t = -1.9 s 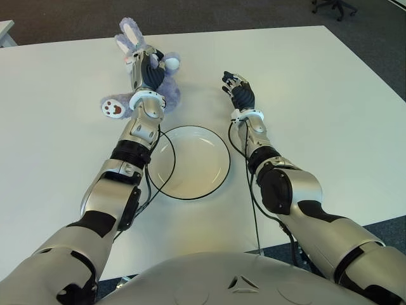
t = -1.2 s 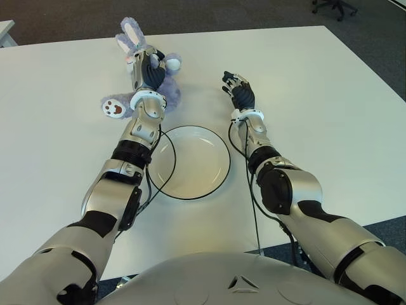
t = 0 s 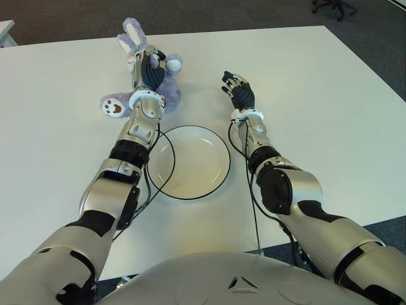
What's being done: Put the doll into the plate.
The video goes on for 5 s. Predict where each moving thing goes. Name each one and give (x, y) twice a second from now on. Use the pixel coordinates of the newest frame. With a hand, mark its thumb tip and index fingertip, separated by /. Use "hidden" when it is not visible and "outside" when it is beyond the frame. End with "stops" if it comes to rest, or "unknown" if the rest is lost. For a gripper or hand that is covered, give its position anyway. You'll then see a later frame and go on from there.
purple plush bunny: (146, 76) (145, 76) (145, 75) (145, 74) (145, 73) (145, 70) (146, 66) (147, 63) (147, 64) stops
left robot hand: (162, 59)/(164, 55) (160, 58)/(163, 55) (160, 56)/(163, 53) (160, 54)/(163, 51) (160, 52)/(164, 49) (159, 42)/(164, 40) (161, 30)/(166, 28) (159, 19)/(165, 16) (160, 12)/(165, 9) (161, 5)/(165, 2) (162, 2)/(165, 1)

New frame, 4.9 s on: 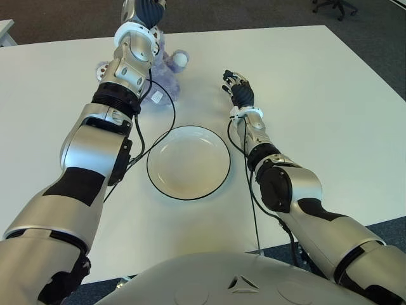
purple plush bunny: (148, 66) (144, 69) (141, 72) stops
left robot hand: (162, 1)/(164, 0) (164, 10)/(167, 7) (167, 19)/(169, 14) (168, 23)/(163, 16) (168, 23)/(149, 12) (168, 26)/(148, 12) (174, 28)/(152, 14) (179, 27)/(155, 10) (184, 25)/(158, 5) (189, 23)/(161, 0) (180, 23)/(149, 0)

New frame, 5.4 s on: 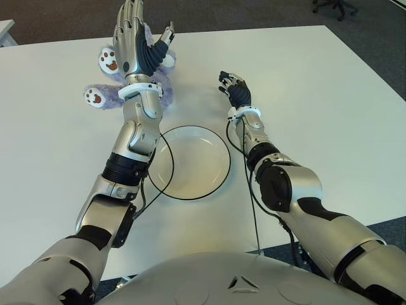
left robot hand: (172, 22)/(140, 0) (168, 24)/(136, 0) (166, 25)/(133, 0) (165, 25)/(129, 0) (161, 26)/(123, 0) (158, 27)/(117, 0) (144, 31)/(110, 1) (136, 31)/(101, 1) (133, 32)/(96, 4) (132, 33)/(94, 7) (124, 25)/(87, 2)

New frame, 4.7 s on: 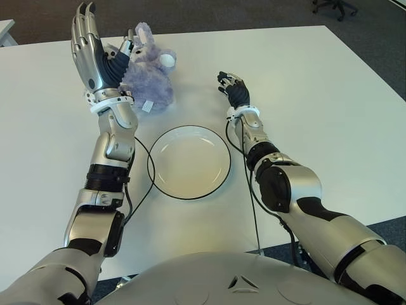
purple plush bunny: (138, 72) (138, 72) (139, 72) (141, 72) (147, 72) (151, 72) stops
left robot hand: (131, 30)/(92, 4) (120, 22)/(84, 1) (121, 22)/(87, 3) (127, 26)/(95, 8) (145, 34)/(115, 15) (154, 36)/(125, 18) (151, 39)/(125, 23) (148, 42)/(127, 28) (146, 44)/(131, 37) (149, 47)/(137, 43) (155, 54)/(146, 47)

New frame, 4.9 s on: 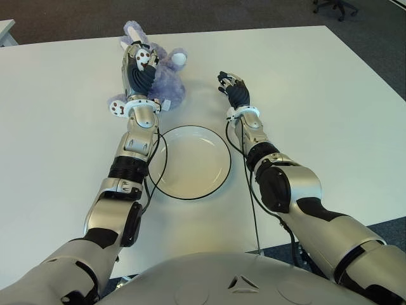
purple plush bunny: (152, 74) (153, 74) (154, 74) (153, 74) (153, 74) (153, 74) (153, 74) (151, 73) (147, 71) (141, 67) (140, 64)
left robot hand: (154, 53)/(146, 46) (158, 59)/(148, 50) (161, 65)/(149, 54) (159, 66)/(152, 57) (157, 67)/(154, 59) (154, 67)/(155, 61) (153, 67)/(156, 62) (153, 63)/(157, 58) (152, 51)/(156, 48) (148, 39)/(153, 37) (148, 30)/(154, 29)

